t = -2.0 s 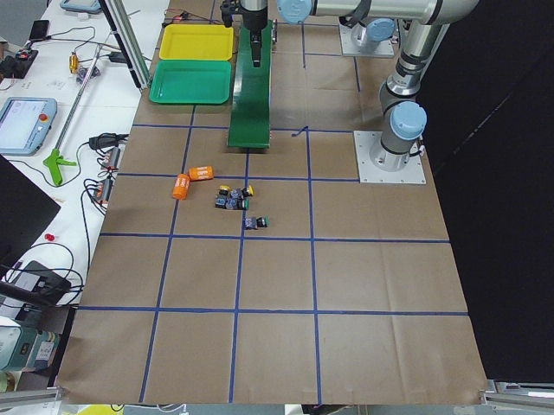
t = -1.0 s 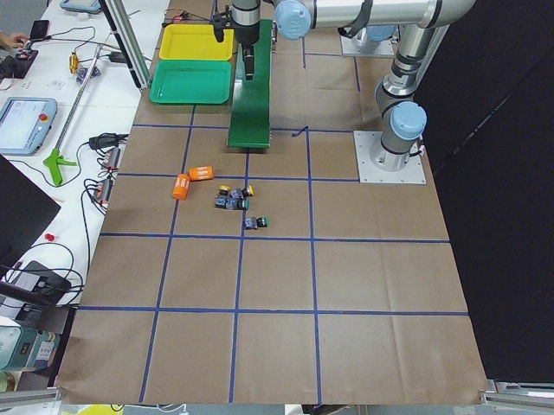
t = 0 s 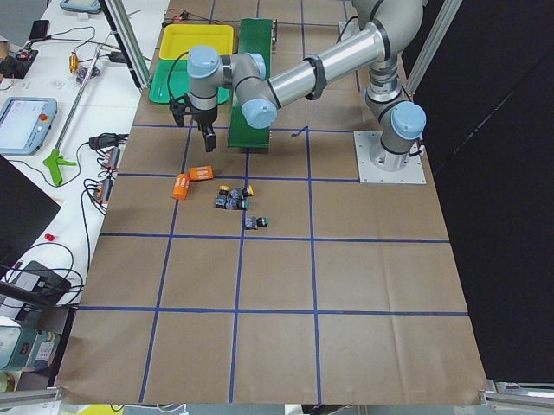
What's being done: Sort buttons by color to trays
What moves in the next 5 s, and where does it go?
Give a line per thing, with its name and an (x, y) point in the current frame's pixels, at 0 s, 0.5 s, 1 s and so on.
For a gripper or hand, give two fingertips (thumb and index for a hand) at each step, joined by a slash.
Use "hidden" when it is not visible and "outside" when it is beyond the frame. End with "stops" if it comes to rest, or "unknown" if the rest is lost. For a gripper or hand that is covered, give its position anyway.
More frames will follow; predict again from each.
orange cylinder: (201, 173) (201, 173) (201, 173) (201, 169) (204, 156) (210, 141) (228, 119) (239, 112) (247, 106) (249, 104) hidden
human hand: (15, 51)/(21, 49) (13, 53)/(19, 51) (11, 54)/(16, 53) (12, 53)/(17, 51) (18, 46)/(24, 42) (21, 44)/(27, 39) (15, 51)/(20, 49) stops
robot's left gripper: (209, 151)/(202, 132) (211, 170)/(207, 151) (208, 181)/(206, 162) (206, 180)/(204, 167) (204, 170)/(202, 160) (221, 145)/(215, 136) (237, 121)/(227, 116) (248, 109)/(237, 106) (256, 109)/(244, 107) (257, 104)/(236, 100) (245, 111)/(225, 100)

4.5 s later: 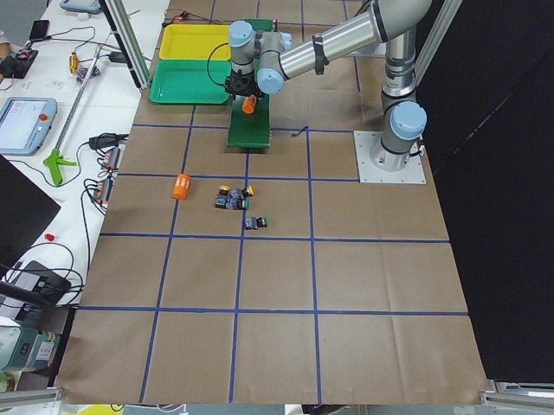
orange cylinder: (249, 104) hidden hidden hidden hidden hidden (255, 54) (255, 47) (256, 40) (256, 33) (256, 27)
green push button: (256, 223) (256, 223) (256, 223) (256, 223) (256, 223) (256, 223) (256, 223) (256, 223) (253, 207) (247, 182) (242, 156)
human hand: (15, 51)/(21, 49) (15, 51)/(21, 49) (15, 51)/(21, 49) (15, 51)/(21, 49) (15, 51)/(21, 49) (15, 51)/(21, 49) (15, 50)/(20, 48) (14, 48)/(19, 45) (14, 46)/(19, 42) stops
robot's left gripper: (257, 103)/(236, 100) (244, 112)/(225, 101) (237, 137)/(224, 120) (232, 155)/(227, 135) (238, 180)/(235, 159) (243, 209)/(243, 187) (250, 230)/(250, 207) (253, 237)/(253, 216) (252, 230)/(252, 220) (250, 208)/(247, 198) (242, 166)/(237, 158)
robot's right gripper: outside outside outside (279, 2)/outside outside (274, 0)/outside stops

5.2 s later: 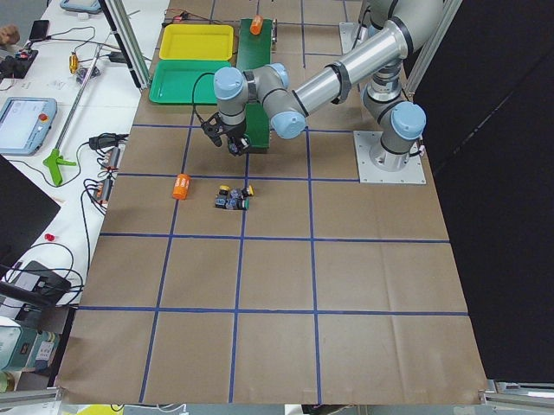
orange cylinder: (256, 24) (258, 19) (260, 13) (264, 12) (268, 12) (272, 13) stops
green push button: (240, 145) (243, 131) (246, 117) (248, 110) (249, 107) (251, 100) (252, 91) (253, 82) (254, 74) (255, 67) (255, 60)
human hand: (14, 41)/(18, 37) (15, 46)/(20, 42) (15, 50)/(21, 47) stops
robot's left gripper: (241, 153)/(235, 146) (243, 129)/(234, 124) (249, 119)/(240, 117) (256, 121)/(246, 119) (258, 121)/(239, 115) (252, 139)/(239, 127) (246, 163)/(240, 147) (241, 179)/(237, 161) (241, 193)/(237, 175) (243, 198)/(239, 180) (245, 202)/(241, 187)
robot's right gripper: (272, 2)/(251, 1) (272, 2)/(251, 1) (272, 3)/(252, 1) (273, 4)/(253, 3) (273, 5)/(253, 4) (273, 5)/(253, 4) (271, 10)/(251, 10) (270, 17)/(250, 17) (266, 33)/(246, 32) (265, 50)/(246, 50) (266, 56)/(247, 56)

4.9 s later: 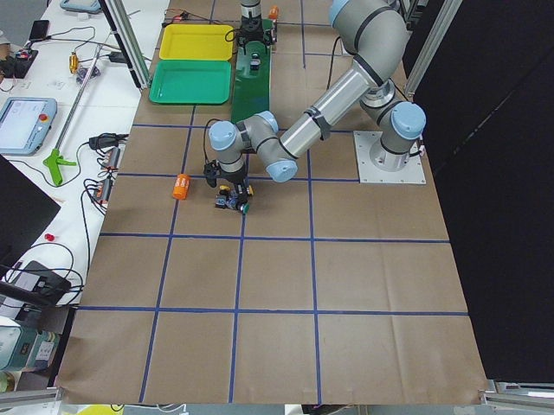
green push button: (255, 61) (256, 55) (256, 49) (251, 38) (246, 27) (239, 25) (227, 47) (215, 69) (210, 77) stops
yellow push button: (241, 192) (240, 184) (239, 176) (242, 153) (245, 130) (248, 111) (248, 104) (248, 97) (249, 89) (250, 79) (251, 72)
robot's left gripper: (245, 202)/(241, 186) (244, 199)/(242, 191) (242, 183)/(238, 175) (244, 143)/(237, 137) (251, 119)/(243, 115) (254, 114)/(245, 112) (256, 113)/(239, 109) (249, 127)/(231, 117) (244, 150)/(230, 134) (244, 174)/(241, 153) (237, 200)/(245, 178)
robot's right gripper: (266, 55)/(247, 55) (266, 54)/(247, 55) (266, 47)/(248, 48) (268, 42)/(256, 43) (261, 30)/(255, 30) (239, 22)/(232, 21) (216, 42)/(209, 41) (215, 66)/(208, 66) (224, 57)/(205, 56) (245, 35)/(225, 36) (263, 26)/(243, 27)

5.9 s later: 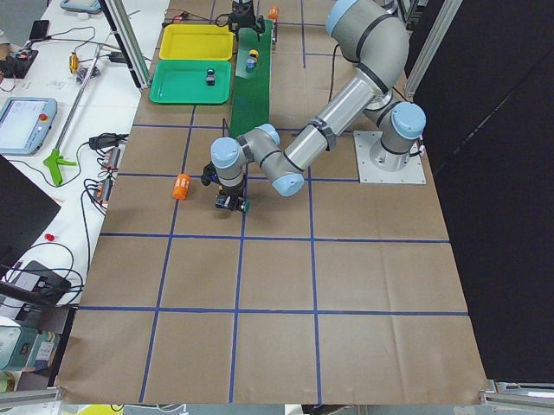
yellow push button: (252, 61) (253, 53) (253, 45) (249, 37) (234, 25) (222, 19) (219, 29) (216, 39) (214, 46) stops
green push button: (238, 205) (241, 193) (237, 169) (233, 141) (236, 123) (238, 111) hidden hidden hidden hidden hidden
robot's left gripper: (234, 209)/(241, 196) (237, 201)/(239, 194) (237, 174)/(234, 167) (234, 140)/(228, 135) (239, 118)/(232, 115) (243, 113)/(235, 111) (249, 108)/(241, 107) (256, 108)/(239, 104) (251, 120)/(233, 112) (246, 139)/(232, 126) (245, 161)/(233, 144)
robot's right gripper: (259, 43)/(240, 42) (263, 54)/(244, 53) (263, 46)/(246, 45) (258, 39)/(251, 39) (249, 23)/(243, 22) (222, 22)/(215, 21) (217, 37)/(210, 36) (222, 29)/(204, 27) (241, 14)/(222, 13) (262, 22)/(242, 21) (264, 29)/(244, 28)

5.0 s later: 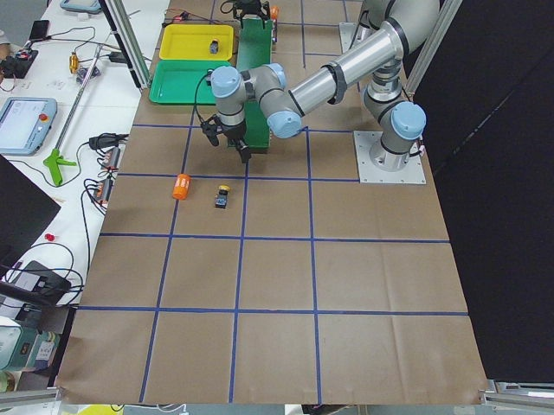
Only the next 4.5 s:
green push button: hidden hidden (251, 61) (251, 54) (251, 44) (250, 35) (240, 19) (226, 26) (211, 48) (197, 70)
yellow push button: (222, 196) (222, 196) (222, 196) (222, 196) (222, 196) (222, 196) (221, 196) (225, 177) (233, 147) (241, 117)
robot's left gripper: (245, 162)/(234, 145) (242, 175)/(235, 156) (227, 181)/(226, 161) (222, 192)/(233, 172) (216, 200)/(236, 190) (210, 202)/(232, 198) (215, 202)/(226, 200) (213, 183)/(224, 183) (217, 139)/(227, 139) (237, 119)/(247, 118)
robot's right gripper: (264, 30)/(244, 30) (265, 48)/(246, 45) (264, 62)/(245, 59) (263, 57)/(244, 54) (264, 52)/(246, 49) (257, 41)/(250, 40) (249, 21)/(242, 20) (221, 21)/(214, 19) (200, 46)/(193, 45) (202, 65)/(193, 64)

